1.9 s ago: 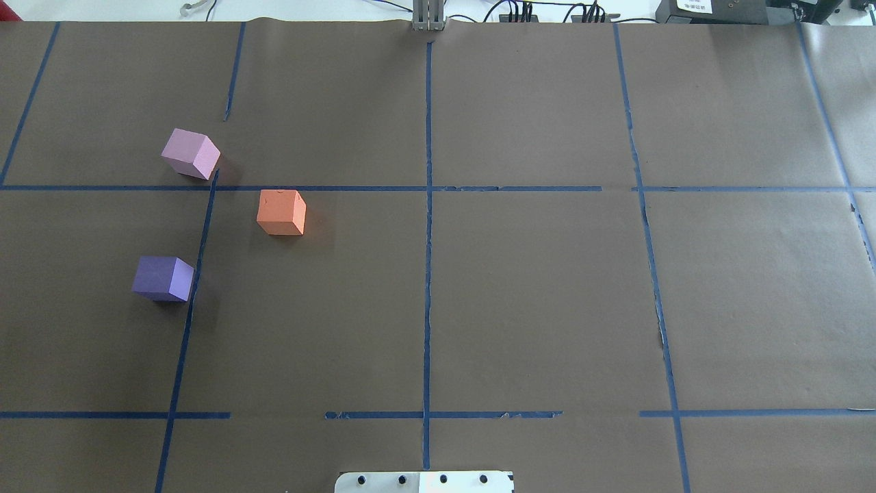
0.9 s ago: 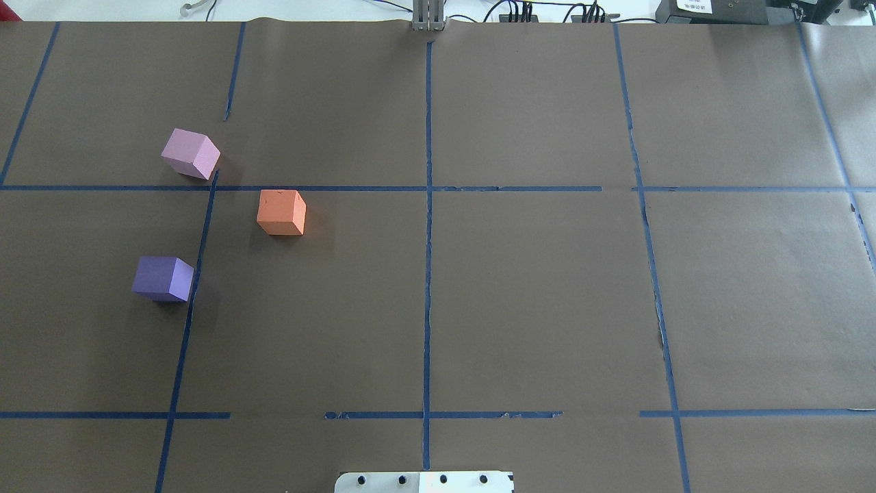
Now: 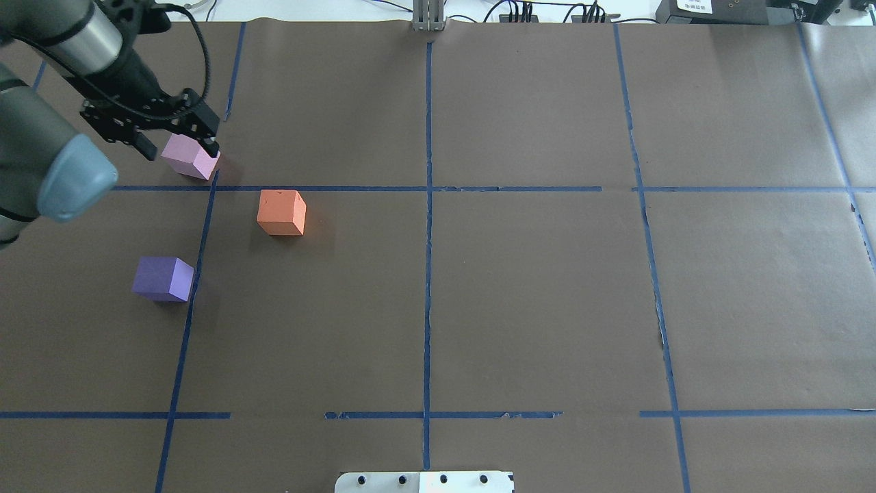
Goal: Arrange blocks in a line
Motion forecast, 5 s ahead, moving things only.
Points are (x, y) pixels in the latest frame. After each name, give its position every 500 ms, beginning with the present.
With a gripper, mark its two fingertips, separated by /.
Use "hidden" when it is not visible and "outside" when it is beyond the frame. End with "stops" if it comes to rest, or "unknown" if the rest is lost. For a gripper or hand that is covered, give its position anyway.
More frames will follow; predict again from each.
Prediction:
orange block: (282, 212) (282, 212) (282, 212) (282, 212) (279, 209) (268, 196) (256, 183) (236, 170) (185, 158) (135, 146) (133, 155)
robot's left gripper: (152, 154)/(209, 153) (224, 199)/(276, 198) (239, 202)/(288, 200) (249, 207)/(298, 203) (255, 216)/(303, 212) (258, 218)/(303, 214) (263, 209)/(293, 206) (217, 168)/(254, 166) (138, 139)/(178, 141) (91, 141)/(129, 145) (126, 158)/(161, 158)

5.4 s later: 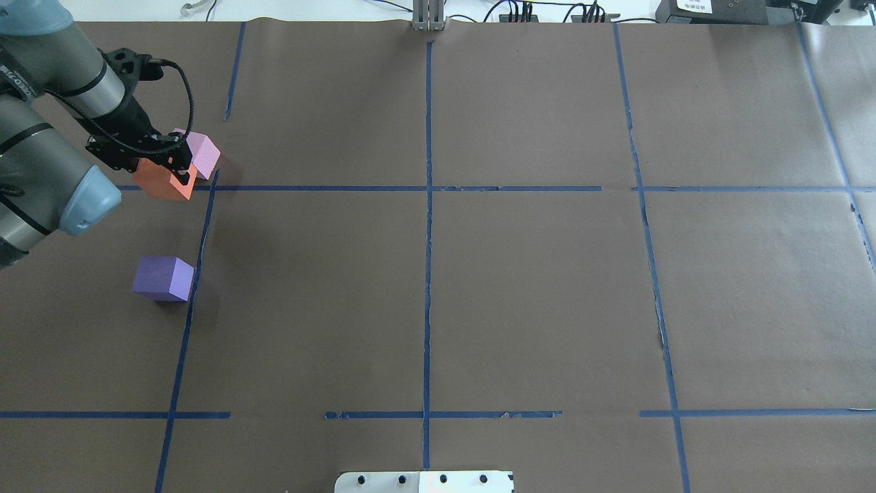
orange block: (164, 175) (168, 182) (167, 188) (169, 195) (171, 200) stops
robot's left gripper: (152, 180)/(184, 180) (156, 187)/(187, 188) (153, 194)/(182, 194) (157, 200)/(186, 201) (159, 206)/(188, 206) (152, 207)/(190, 207) (146, 205)/(193, 205) (144, 188)/(193, 188) (62, 129)/(120, 133) outside outside

